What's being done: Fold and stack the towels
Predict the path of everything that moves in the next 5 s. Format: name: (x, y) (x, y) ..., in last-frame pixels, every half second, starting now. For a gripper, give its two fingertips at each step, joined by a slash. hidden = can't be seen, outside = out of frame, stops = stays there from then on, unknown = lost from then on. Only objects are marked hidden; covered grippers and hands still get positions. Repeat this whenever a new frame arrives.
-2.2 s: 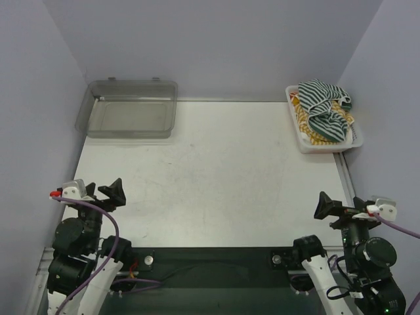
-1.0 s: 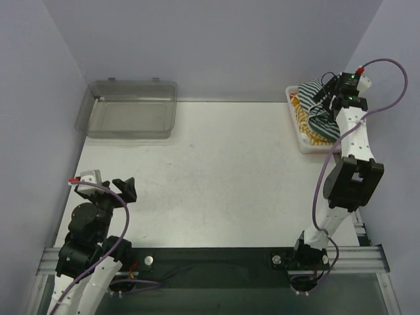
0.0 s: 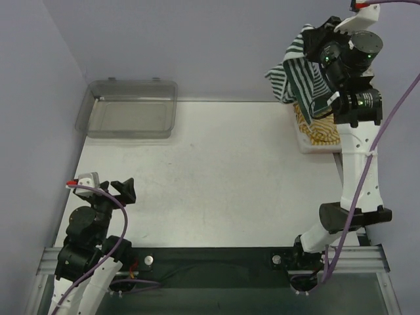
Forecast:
green and white striped towel: (302, 75) (221, 153) (211, 187) (211, 190) (211, 190) (220, 194) (224, 198) stops
robot's left gripper: (108, 181)/(132, 177) (109, 181)/(133, 177) (138, 181)/(159, 178) (180, 169)/(201, 176) (185, 174)/(205, 182) (201, 192)/(219, 195) (180, 187)/(199, 186) (184, 177)/(203, 176) (198, 165)/(216, 170) (199, 162)/(218, 171) (196, 152)/(214, 159)
robot's right gripper: (309, 26)/(309, 26) (234, 121)/(234, 121) (245, 191)/(258, 189) (245, 170)/(255, 174) (237, 173)/(237, 173) (247, 132)/(247, 132) (203, 153)/(219, 149) (258, 177)/(269, 177) (251, 180)/(263, 182) (248, 182)/(259, 184) (248, 181)/(251, 182)

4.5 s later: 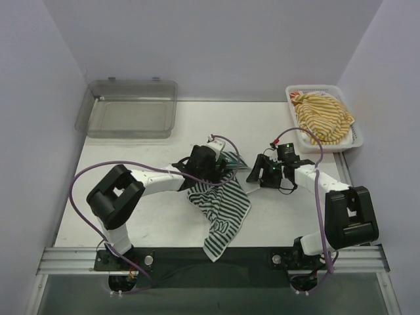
green and white striped towel: (224, 198) (222, 197) (220, 196) (226, 188) (229, 184) (227, 197) (226, 206) (224, 207) (222, 206) (222, 201) (222, 195)
robot's left gripper: (200, 163)/(218, 172) (196, 153)/(214, 160) (195, 151)/(213, 158) (187, 166)/(208, 170) (188, 191)/(204, 194) (195, 210)/(195, 210) (177, 224)/(196, 225) (192, 173)/(211, 181) (209, 162)/(226, 172) (201, 152)/(213, 157) (187, 131)/(205, 136)
robot's right gripper: (248, 181)/(259, 184) (248, 181)/(251, 182) (244, 181)/(245, 181) (253, 144)/(253, 144) (260, 130)/(260, 130) (268, 120)/(268, 120) (260, 127)/(273, 129) (251, 165)/(258, 165) (243, 183)/(246, 184) (250, 188)/(252, 189) (257, 193)/(259, 194)

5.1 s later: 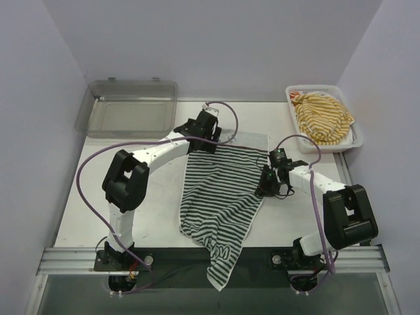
green and white striped towel: (222, 194) (222, 194) (222, 193) (222, 192) (222, 192) (222, 192) (227, 174) (228, 166) stops
robot's left gripper: (192, 140)/(210, 146) (201, 150)/(213, 153) (203, 143)/(209, 145) (194, 115)/(205, 119) (185, 121)/(204, 128) (178, 183)/(197, 187) (185, 163)/(202, 165) (183, 154)/(204, 154) (180, 194)/(196, 189) (191, 183)/(201, 180) (188, 178)/(192, 177)
robot's right gripper: (256, 193)/(258, 194) (256, 194)/(259, 195) (256, 195)/(259, 196) (256, 195)/(259, 196) (253, 189)/(257, 189) (254, 192)/(258, 192) (259, 170)/(263, 171) (250, 151)/(262, 152) (246, 201)/(255, 202) (242, 197)/(250, 199) (259, 195)/(260, 195)

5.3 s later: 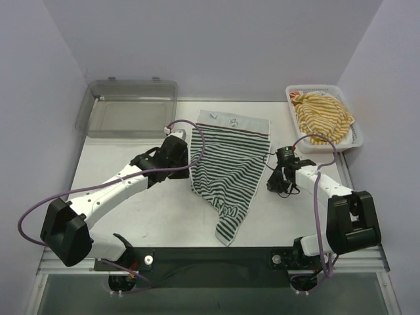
green and white striped towel: (228, 164) (228, 164) (228, 164) (225, 168) (223, 175) (222, 174) (223, 171) (223, 170) (223, 161) stops
robot's left gripper: (182, 172)/(189, 172) (185, 184)/(196, 182) (193, 178)/(193, 178) (186, 184)/(188, 184) (194, 182)/(197, 182) (191, 168)/(196, 168) (176, 155)/(195, 153) (161, 193)/(179, 189) (168, 201)/(186, 196) (194, 202)/(210, 198) (211, 203)/(218, 201)
robot's right gripper: (268, 189)/(269, 190) (250, 191)/(252, 191) (253, 188)/(255, 189) (267, 175)/(269, 176) (236, 193)/(246, 191) (253, 192)/(258, 193) (234, 187)/(245, 183) (222, 232)/(233, 222) (237, 190)/(237, 190) (247, 172)/(248, 172) (246, 170)/(247, 171)

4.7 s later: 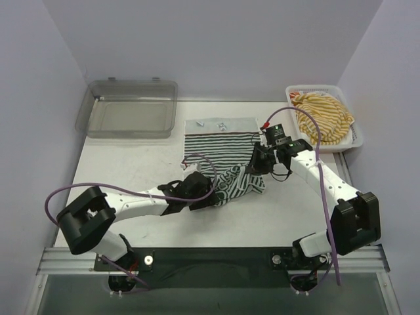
green and white striped towel: (222, 160) (222, 159) (222, 166) (216, 195) (213, 208) (213, 207) (214, 202) (214, 201) (213, 208) (212, 214) (211, 219)
robot's left gripper: (204, 203)/(218, 199) (214, 199)/(215, 199) (203, 184)/(203, 184) (170, 240)/(172, 240) (163, 229)/(181, 228) (180, 198)/(191, 198) (184, 186)/(197, 185) (185, 178)/(198, 179) (182, 221)/(195, 222) (167, 171)/(186, 168) (161, 162)/(177, 162)
robot's right gripper: (246, 171)/(247, 171) (247, 173)/(247, 173) (255, 180)/(256, 180) (250, 237)/(262, 233) (252, 215)/(262, 214) (242, 194)/(251, 194) (245, 182)/(254, 183) (243, 176)/(252, 176) (243, 214)/(252, 213) (247, 158)/(260, 157) (245, 148)/(256, 146)

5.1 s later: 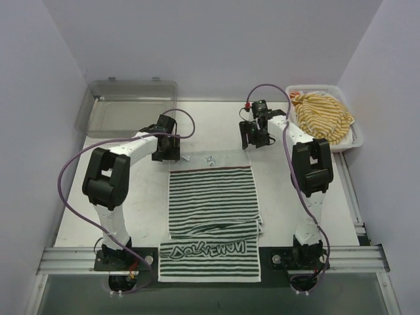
green and white striped towel: (211, 219) (211, 219) (211, 219) (211, 219) (211, 219) (211, 215) (212, 201) (214, 178) (214, 182) (212, 195) (212, 200)
robot's left gripper: (161, 160)/(176, 160) (160, 161)/(176, 160) (159, 160)/(174, 160) (160, 158)/(175, 156) (170, 156)/(171, 156) (169, 152)/(169, 152) (169, 127)/(169, 127) (177, 92)/(177, 92) (178, 100)/(178, 100) (168, 128)/(168, 128) (169, 176)/(169, 176)
robot's right gripper: (244, 148)/(254, 145) (240, 151)/(249, 149) (244, 151)/(245, 150) (244, 151)/(244, 151) (244, 151)/(244, 151) (247, 151)/(247, 151) (254, 124)/(255, 124) (264, 94)/(264, 94) (265, 106)/(265, 106) (260, 134)/(261, 134) (254, 178)/(254, 178)

